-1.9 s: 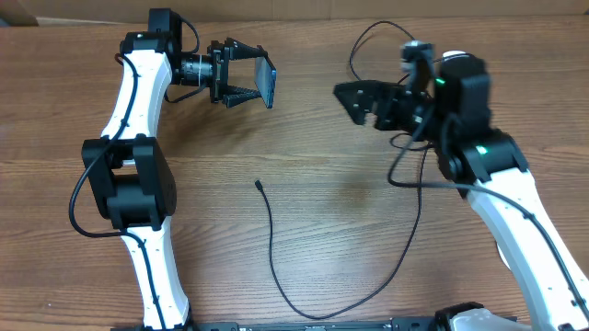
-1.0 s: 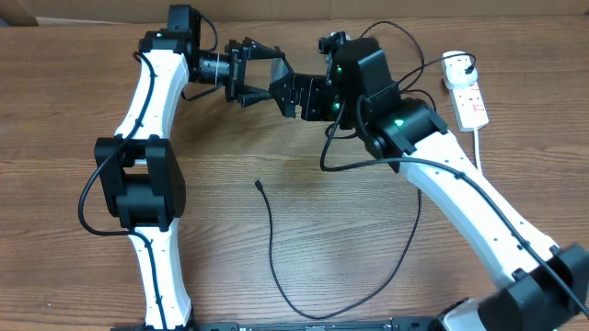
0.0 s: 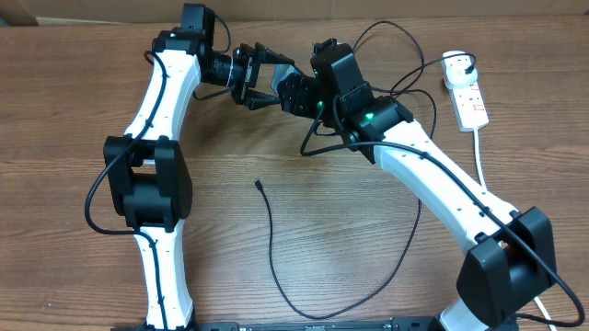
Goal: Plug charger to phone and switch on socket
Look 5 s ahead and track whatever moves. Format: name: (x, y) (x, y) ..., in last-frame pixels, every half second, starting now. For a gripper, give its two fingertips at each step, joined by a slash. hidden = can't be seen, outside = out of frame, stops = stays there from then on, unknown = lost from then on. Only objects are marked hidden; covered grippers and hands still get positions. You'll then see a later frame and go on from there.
robot's left gripper: (283, 96)/(291, 65) (283, 96)/(290, 65) (284, 97)/(292, 65) (288, 98)/(296, 66) (288, 98)/(297, 67) (288, 98)/(297, 67) (290, 99)/(298, 67) (293, 100)/(302, 69) (293, 100)/(302, 69) (292, 101)/(302, 68) (289, 106)/(302, 63)
robot's right gripper: (282, 89)/(309, 94) (288, 86)/(307, 90) (290, 87)/(307, 91) (290, 88)/(307, 91) (292, 88)/(306, 91) (293, 88)/(306, 91) (294, 88)/(305, 90) (296, 88)/(305, 90) (298, 91)/(302, 91) stops

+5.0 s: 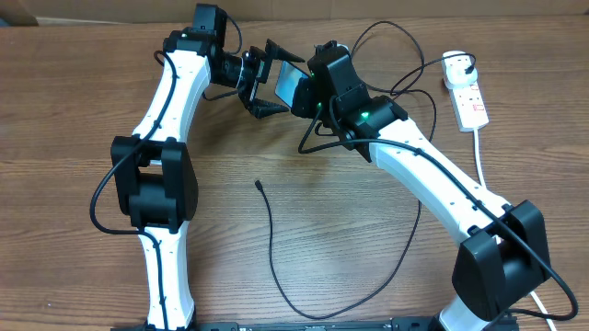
blue-screen smartphone: (293, 86) (303, 88) (343, 79) (345, 79) (343, 76) (337, 73) (325, 72) (310, 71) (286, 67) (275, 71) (271, 71)
robot's left gripper: (289, 106)/(302, 63) (284, 92)/(301, 56) (289, 76)/(307, 54) (264, 82)/(301, 82) (244, 103)/(285, 104) (204, 120)/(254, 120) (210, 123)/(254, 119) (214, 97)/(252, 79) (235, 83)/(251, 48) (246, 89)/(252, 48) (252, 83)/(254, 47)
robot's right gripper: (302, 93)/(302, 93) (310, 95)/(310, 95) (349, 82)/(349, 82) (353, 80)/(353, 80) (352, 80)/(352, 80) (350, 72)/(350, 72) (345, 71)/(345, 71) (322, 72)/(322, 72) (300, 70)/(300, 70) (290, 75)/(290, 75) (285, 75)/(285, 75)

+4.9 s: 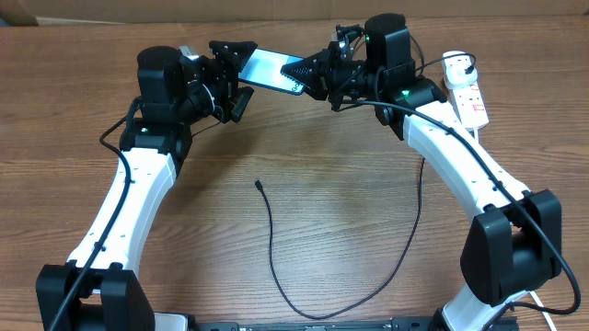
blue-screen smartphone: (271, 71) (269, 74) (268, 73) (265, 72) (263, 71) (261, 70) (260, 70) (257, 69) (250, 71) (244, 75) (238, 80)
robot's left gripper: (252, 87)/(254, 49) (253, 77)/(254, 46) (253, 74)/(254, 51) (253, 73)/(254, 54) (255, 74)/(255, 59) (255, 73)/(255, 63) (255, 72)/(255, 65) (254, 68)/(254, 66) (253, 66)/(253, 66) (232, 79)/(232, 79) (238, 80)/(239, 80)
robot's right gripper: (285, 74)/(285, 74) (281, 77)/(281, 77) (280, 77)/(280, 77) (278, 77)/(278, 77) (276, 77)/(276, 77) (275, 77)/(275, 77) (275, 77)/(275, 77) (271, 80)/(272, 84) (251, 82)/(264, 106) (258, 86)/(279, 112) (301, 105)/(334, 125)

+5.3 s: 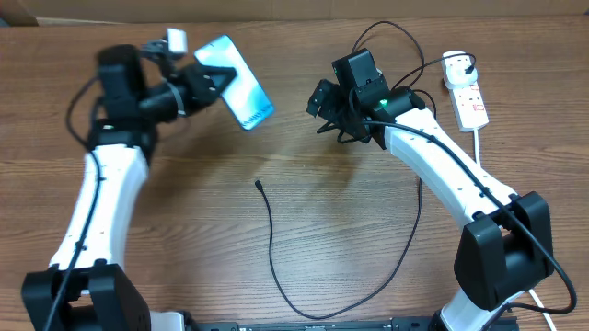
blue-screen smartphone: (235, 83) (225, 86) (218, 94) (210, 101) (204, 107) stops
robot's left gripper: (229, 72)/(229, 72) (227, 77)/(227, 77) (216, 93)/(216, 93) (201, 95)/(201, 95) stops
robot's right gripper: (314, 102)/(350, 121) (315, 99)/(351, 118) (314, 96)/(349, 114) (298, 112)/(337, 127) (264, 170)/(300, 159) (267, 183)/(285, 174) (270, 192)/(289, 183) (260, 213)/(279, 198) (259, 199)/(271, 189) (259, 197)/(267, 190) (264, 189)/(267, 186)

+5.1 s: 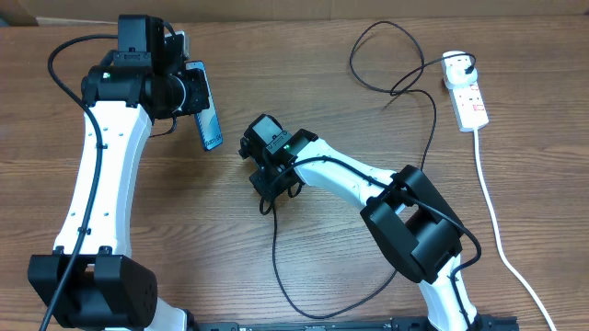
blue-screen smartphone: (204, 106) (204, 106) (209, 96) (202, 61) (210, 36) (228, 43) (243, 51) (248, 57) (253, 64) stops
black charger cable plug: hidden hidden (261, 156) (273, 129) (273, 124) (273, 124) (273, 123) (272, 122) (270, 120) stops
robot's left gripper: (202, 96)/(202, 96) (202, 96)/(202, 96) (208, 85)/(208, 85) (191, 50)/(191, 50) (212, 21)/(212, 21) (228, 36)/(228, 36) (243, 43)/(243, 43) (245, 56)/(245, 55) (249, 57)/(249, 57) stops
robot's right gripper: (264, 188)/(266, 187) (268, 186)/(268, 186) (266, 160)/(266, 160) (277, 134)/(277, 134) (278, 134)/(278, 134) (277, 133)/(277, 133) (276, 133)/(276, 133) (276, 132)/(276, 132) (274, 132)/(274, 132) (272, 127)/(272, 127) (274, 125)/(274, 125)

